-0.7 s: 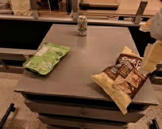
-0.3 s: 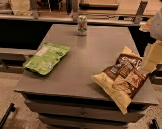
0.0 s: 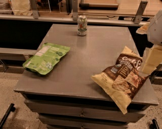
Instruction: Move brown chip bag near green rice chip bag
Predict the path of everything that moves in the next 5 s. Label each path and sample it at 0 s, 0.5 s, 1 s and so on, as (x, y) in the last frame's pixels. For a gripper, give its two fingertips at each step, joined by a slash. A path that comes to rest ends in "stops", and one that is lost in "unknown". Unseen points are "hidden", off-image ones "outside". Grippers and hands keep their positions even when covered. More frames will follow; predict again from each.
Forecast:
brown chip bag: (124, 78) (124, 78) (124, 78) (124, 78) (124, 75) (123, 71) (123, 70) (126, 64) (125, 54) (116, 47) (98, 47)
robot gripper: (136, 32)/(141, 75) (129, 41)/(142, 85) (123, 50)/(140, 90) (116, 58)/(137, 93) (116, 63)/(132, 90) (118, 66)/(127, 84) (118, 66)/(126, 82) (123, 59)/(130, 76) (123, 49)/(129, 66) (114, 40)/(120, 57) (96, 40)/(103, 57)

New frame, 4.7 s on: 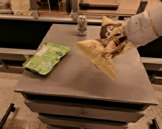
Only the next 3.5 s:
brown chip bag: (108, 46) (93, 47) (77, 49) (65, 49) (62, 48) (64, 55) (67, 63) (67, 63)
robot gripper: (106, 40)/(113, 56) (91, 40)/(99, 57) (76, 41)/(85, 57) (64, 42)/(74, 57) (61, 41)/(71, 56) (57, 39)/(71, 57) (50, 24)/(81, 65) (68, 19)/(100, 60)

